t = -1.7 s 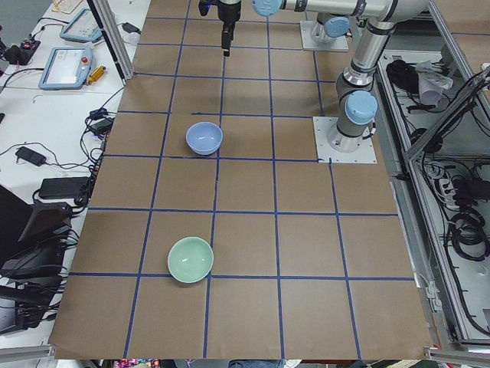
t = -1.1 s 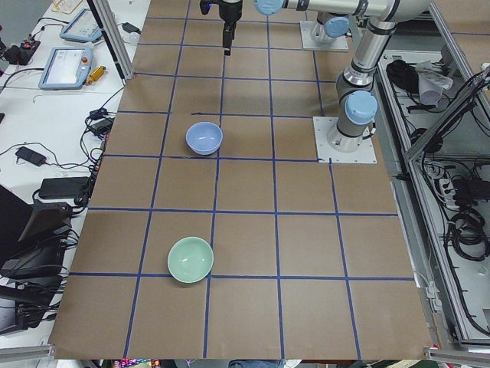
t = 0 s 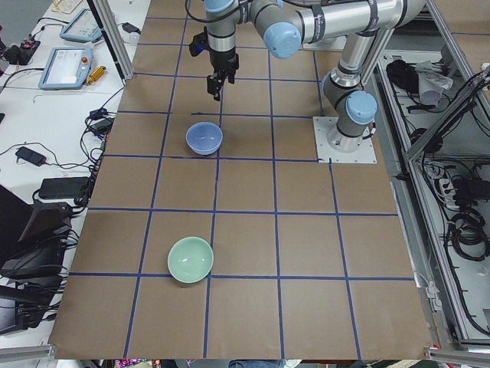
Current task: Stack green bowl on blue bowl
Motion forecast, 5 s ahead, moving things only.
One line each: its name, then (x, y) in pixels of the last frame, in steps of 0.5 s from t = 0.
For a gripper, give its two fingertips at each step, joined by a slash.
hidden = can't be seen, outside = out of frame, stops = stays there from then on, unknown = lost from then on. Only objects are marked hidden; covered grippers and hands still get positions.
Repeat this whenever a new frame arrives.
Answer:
robot's left gripper: (218, 98)/(231, 83) (221, 145)/(239, 129) (221, 201)/(243, 187) (222, 231)/(246, 222) (214, 245)/(240, 239) (209, 256)/(234, 251) (206, 262)/(231, 257) (206, 263)/(229, 260) (207, 262)/(227, 259) (213, 261)/(220, 260) (215, 261)/(217, 261)

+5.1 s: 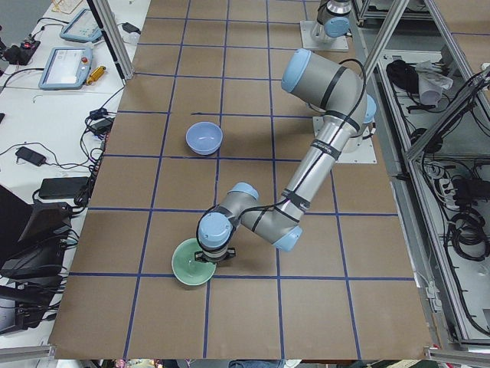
green bowl: (194, 262) (193, 262) (189, 257) (185, 251) (173, 209) (182, 173) (195, 139) (202, 119) (201, 123) (203, 132) (204, 136)
robot's left gripper: (215, 261)/(216, 261) (214, 260)/(215, 260) (213, 259)/(214, 259) (208, 252)/(210, 252) (196, 216)/(198, 216) (199, 152)/(201, 152) (220, 130)/(221, 130) (220, 123)/(221, 123) (220, 129)/(221, 129) (221, 132)/(222, 132) (211, 128)/(227, 129)

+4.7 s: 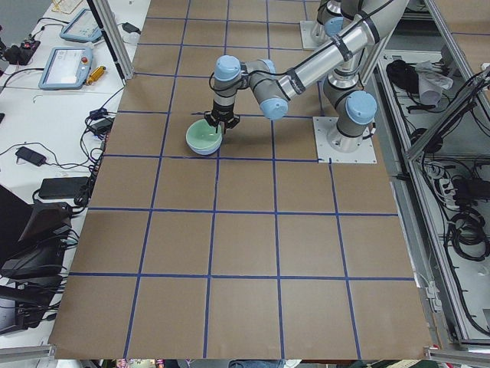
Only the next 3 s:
robot's left gripper: (220, 132)/(222, 133) (208, 123)/(228, 123) (209, 95)/(230, 89) (212, 80)/(228, 68) (222, 69)/(232, 55) (231, 64)/(236, 49) (237, 61)/(239, 46)

